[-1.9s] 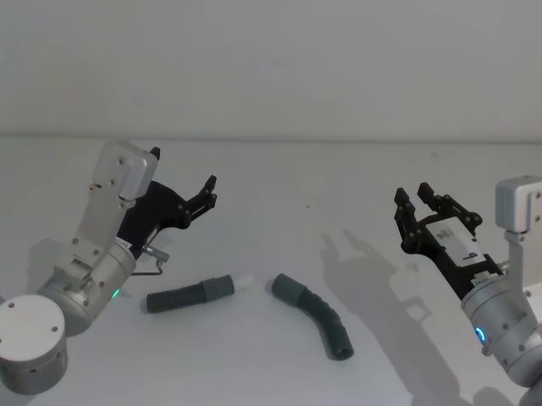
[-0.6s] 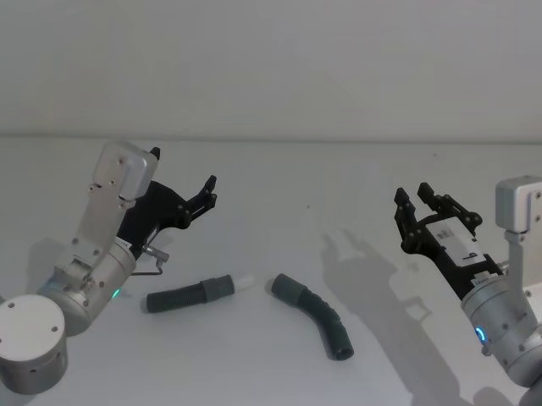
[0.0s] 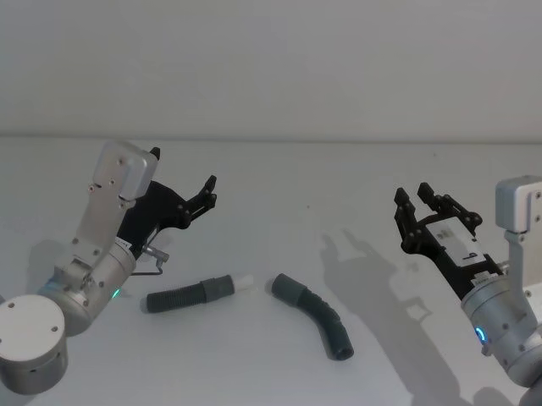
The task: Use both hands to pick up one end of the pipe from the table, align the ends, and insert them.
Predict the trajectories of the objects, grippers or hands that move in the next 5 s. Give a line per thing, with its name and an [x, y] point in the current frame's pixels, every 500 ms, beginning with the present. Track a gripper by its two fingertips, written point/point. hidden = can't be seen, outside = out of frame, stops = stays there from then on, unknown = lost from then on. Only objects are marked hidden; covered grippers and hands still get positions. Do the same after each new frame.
robot's left gripper: [158, 149]/[212, 178] [158, 149]/[212, 178] [158, 149]/[212, 178] [165, 149]/[218, 180] [180, 156]/[226, 193] [175, 178]/[212, 221] [167, 197]/[200, 243] [168, 223]/[196, 270] [168, 235]/[196, 281] [171, 242]/[198, 288] [168, 255]/[193, 303]
robot's right gripper: [401, 192]/[420, 188] [389, 194]/[430, 184] [382, 197]/[438, 183] [379, 203]/[434, 186] [378, 224]/[430, 203] [374, 243]/[424, 220] [361, 254]/[409, 227] [348, 263]/[395, 234] [341, 268]/[388, 240] [332, 280]/[378, 249] [321, 300]/[365, 268]

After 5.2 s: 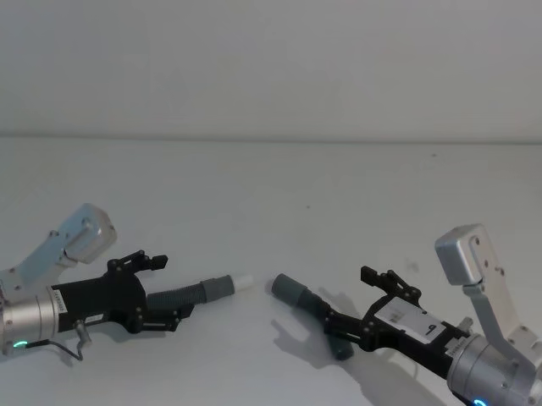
robot's left gripper: [167, 258]/[192, 305] [173, 260]/[198, 307] [177, 260]/[202, 307] stops
robot's right gripper: [318, 304]/[362, 272] [310, 305]/[354, 273] [309, 311]/[352, 279] [306, 320]/[348, 288] [303, 324]/[344, 292] [298, 328]/[338, 296] [297, 331]/[336, 299] [297, 327]/[331, 299] [306, 319]/[321, 306] stops

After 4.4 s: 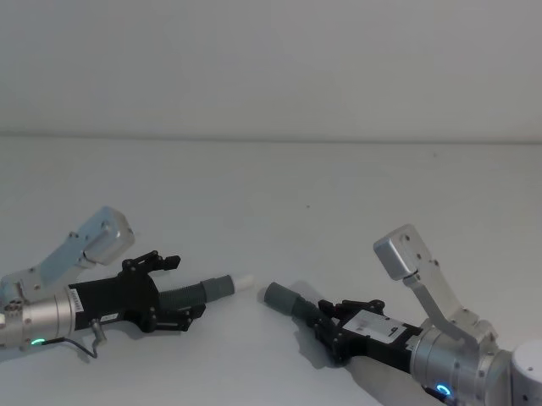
straight gray hose with white connector: [198, 293] [198, 293] [198, 293] [198, 293] [198, 293] [198, 293] [197, 290] [196, 287] [197, 283] [207, 263] [215, 247]
curved gray hose: [312, 318] [312, 318] [312, 318] [312, 318] [312, 318] [312, 318] [312, 318] [312, 318] [316, 313] [330, 293] [343, 274]
robot's left gripper: [180, 259]/[203, 306] [180, 259]/[202, 307] [176, 262]/[198, 310] [175, 263]/[196, 310] [175, 265]/[196, 312] [175, 267]/[196, 314] [180, 277]/[192, 304] [182, 283]/[188, 298] [183, 280]/[190, 295] [192, 258]/[199, 274] [201, 239]/[206, 258]
robot's right gripper: [309, 316]/[319, 308] [309, 316]/[319, 308] [309, 316]/[319, 308] [309, 316]/[319, 308] [309, 316]/[319, 308] [309, 316]/[319, 308] [309, 316]/[319, 308] [309, 316]/[319, 308] [312, 313]/[323, 304] [328, 294]/[339, 284] [344, 276]/[355, 263]

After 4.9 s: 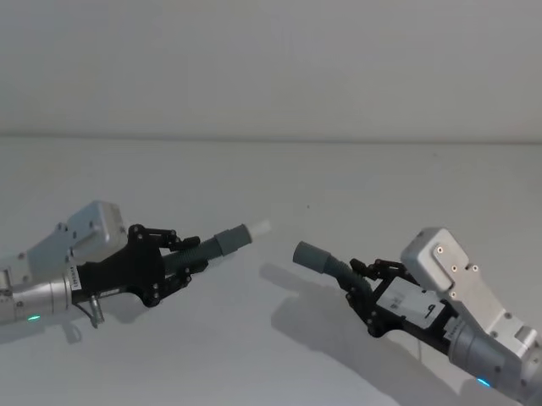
curved gray hose: [341, 275] [349, 271] [357, 268] [365, 264] [374, 254] [364, 248] [353, 249] [347, 250] [342, 248] [339, 246] [340, 243]
robot's right gripper: [341, 279]/[352, 267] [354, 272]/[363, 257] [357, 272]/[365, 256] [365, 270]/[374, 254] [378, 262]/[388, 245] [366, 255]/[375, 238] [355, 259]/[363, 241] [348, 260]/[355, 242] [344, 257]/[352, 238] [340, 255]/[348, 237] [342, 251]/[350, 233]

